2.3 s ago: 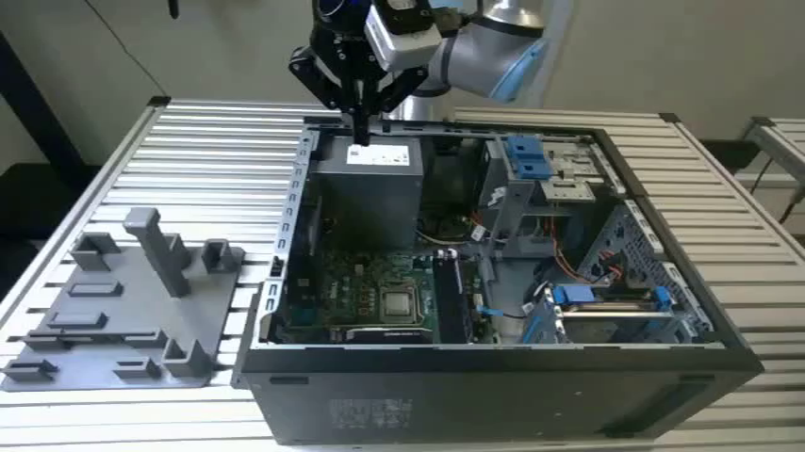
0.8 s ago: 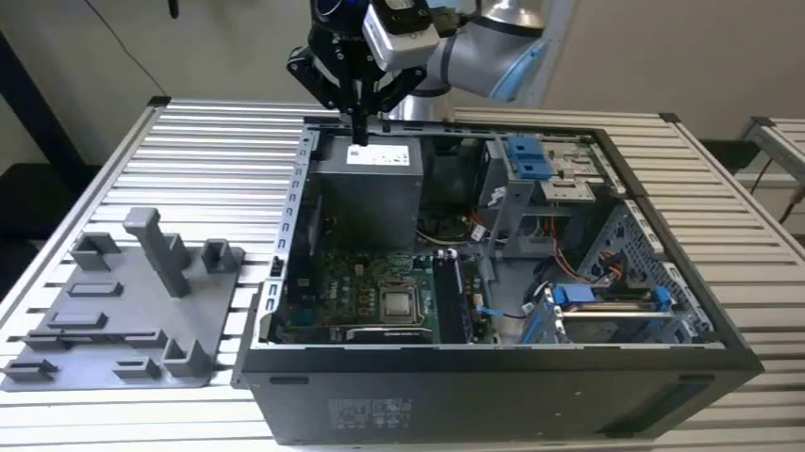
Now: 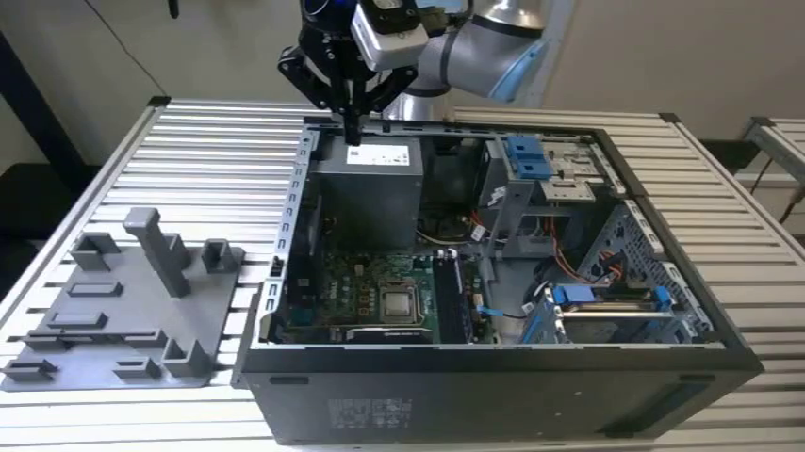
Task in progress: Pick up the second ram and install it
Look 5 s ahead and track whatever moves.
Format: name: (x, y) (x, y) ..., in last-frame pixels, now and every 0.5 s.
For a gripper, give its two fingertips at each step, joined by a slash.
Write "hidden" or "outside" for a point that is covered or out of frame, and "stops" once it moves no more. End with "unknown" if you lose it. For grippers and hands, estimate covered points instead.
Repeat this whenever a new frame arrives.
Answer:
gripper: (353, 139)/(352, 139) (343, 139)/(343, 139) (339, 139)/(339, 139) (337, 139)/(336, 139) (329, 139)/(329, 139) (319, 139)/(319, 139) (309, 139)/(308, 139) (297, 139)/(297, 139) (286, 139)/(285, 139) (271, 139)/(270, 139) (253, 139)/(252, 139)

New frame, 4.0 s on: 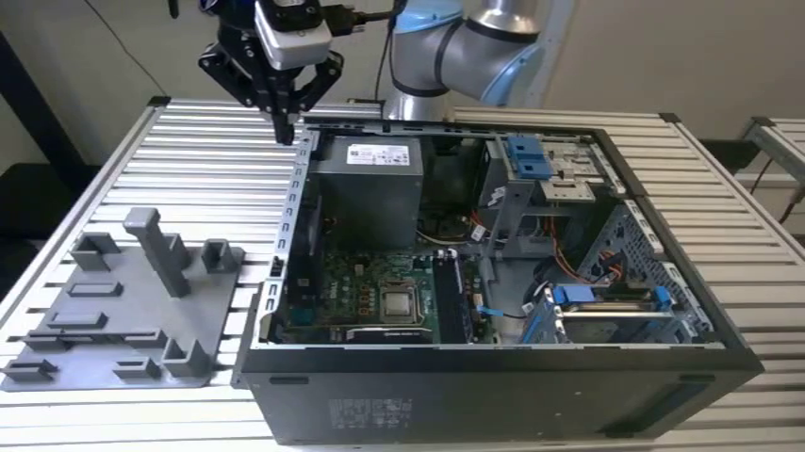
gripper: (286, 139)/(285, 139) (271, 139)/(270, 139) (253, 139)/(252, 139) (235, 139)/(234, 139) (217, 139)/(216, 139) (199, 139)/(198, 139) (180, 139)/(180, 139) (163, 139)/(163, 139) (146, 139)/(146, 139) (130, 139)/(130, 139) (121, 141)/(121, 141)

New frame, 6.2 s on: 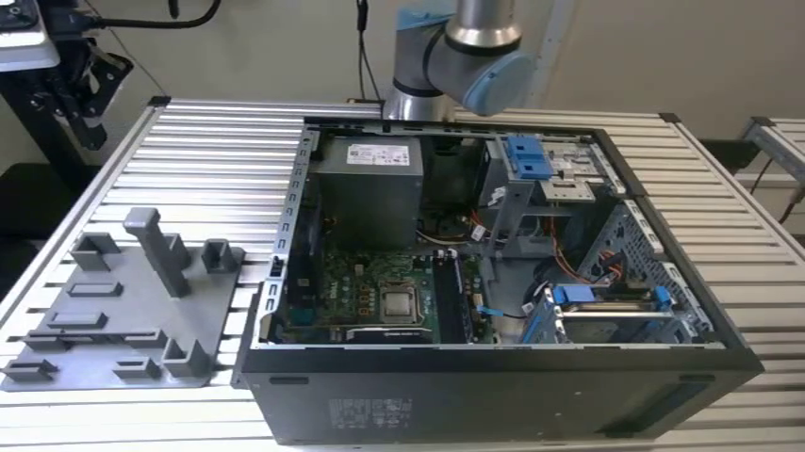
gripper: (91, 146)/(90, 146) (81, 147)/(80, 147) (80, 148)/(79, 148) (76, 148)/(75, 148) (75, 149)/(75, 149) (70, 152)/(69, 152) (65, 156)/(64, 156) (60, 163)/(60, 163) (54, 174)/(53, 174) (46, 186)/(45, 186) (37, 198)/(36, 198)

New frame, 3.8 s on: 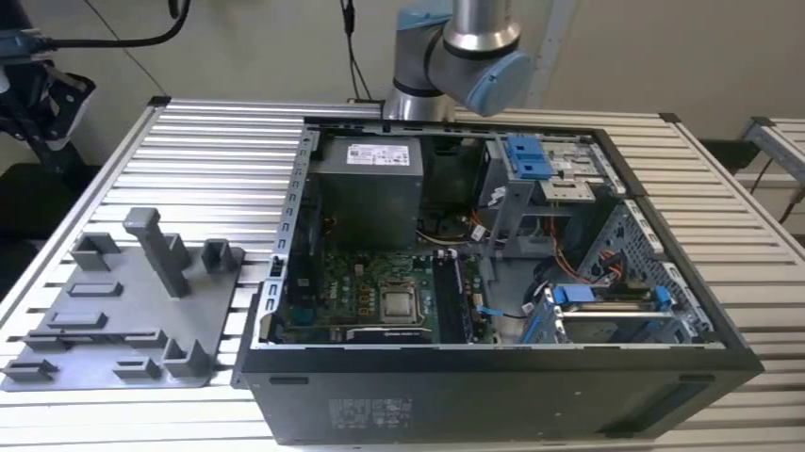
gripper: (57, 169)/(56, 169) (49, 181)/(48, 181) (41, 193)/(40, 193) (32, 206)/(31, 206) (25, 218)/(24, 218) (20, 225)/(19, 225) (14, 226)/(13, 226) stops

